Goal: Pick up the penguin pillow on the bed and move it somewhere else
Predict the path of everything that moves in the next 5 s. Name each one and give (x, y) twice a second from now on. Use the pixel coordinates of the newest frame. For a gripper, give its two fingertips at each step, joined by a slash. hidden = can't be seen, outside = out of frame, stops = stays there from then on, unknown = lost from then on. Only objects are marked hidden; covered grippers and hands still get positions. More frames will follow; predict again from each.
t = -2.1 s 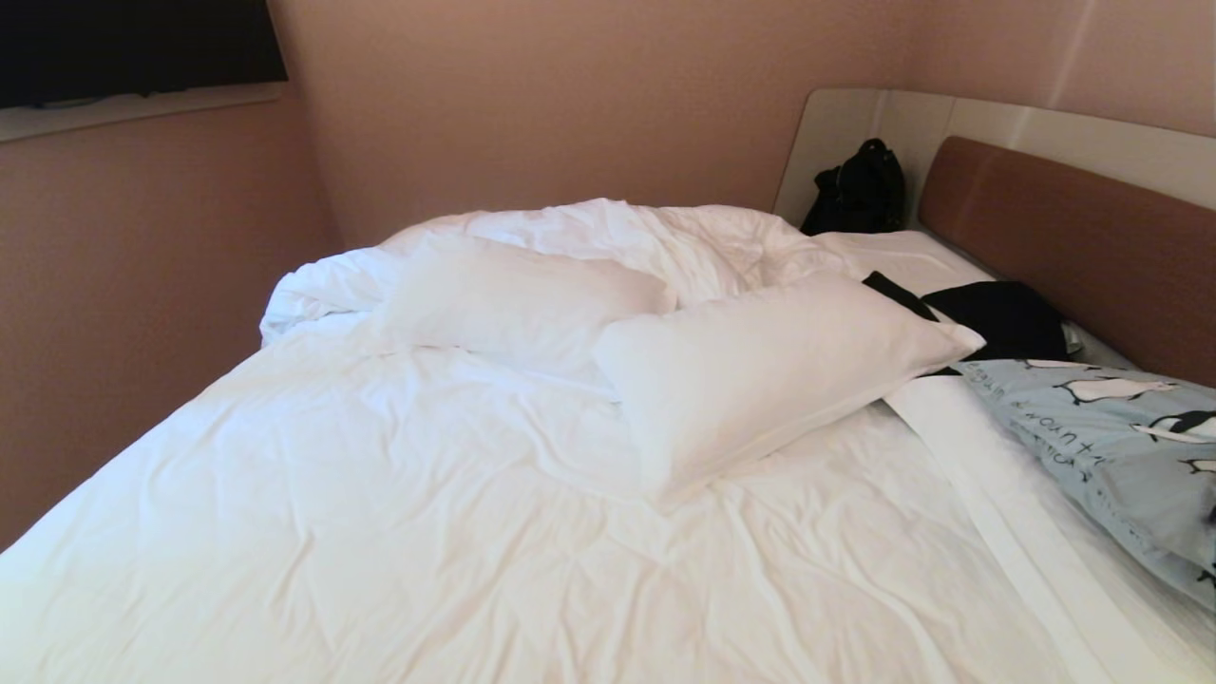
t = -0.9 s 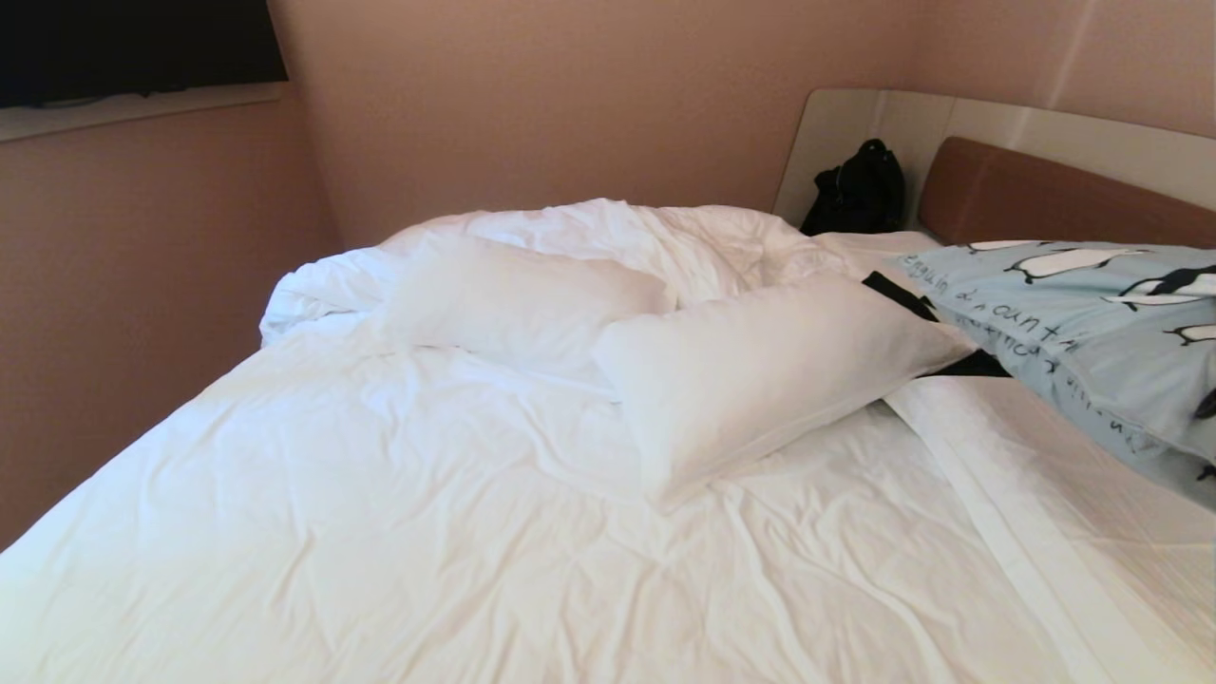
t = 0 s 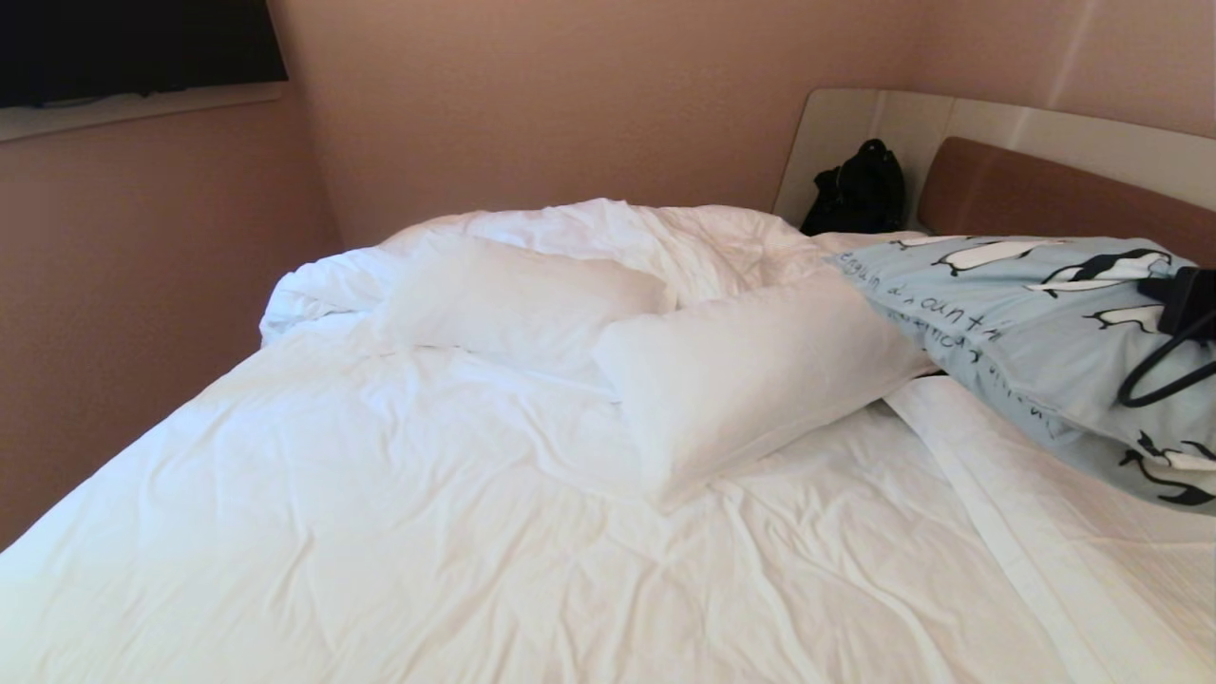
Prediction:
blue penguin pillow: (1077, 348) (1074, 351) (1073, 355) (1074, 355) (1076, 353) (1078, 352) (1080, 351) (1091, 346) (1120, 336) (1157, 370) (1200, 454)
robot's right gripper: (1148, 263)/(1150, 263) (1145, 264)/(1147, 264) (1142, 268)/(1144, 268) (1143, 267)/(1145, 267) (1147, 265)/(1149, 265) (1152, 261)/(1154, 261) (1158, 255)/(1160, 255) (1161, 253)/(1163, 253) (1183, 244)/(1186, 244) outside outside

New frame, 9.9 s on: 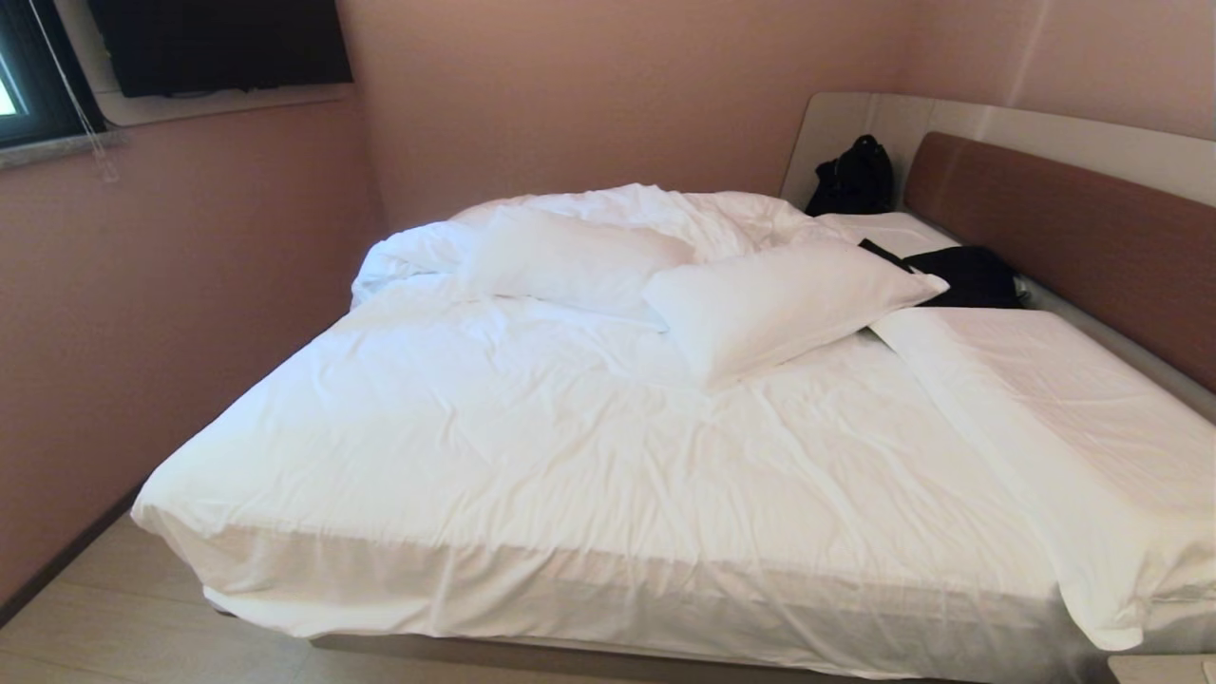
robot's right gripper: outside outside outside outside outside outside (1168, 664)/(1168, 664) outside outside outside outside

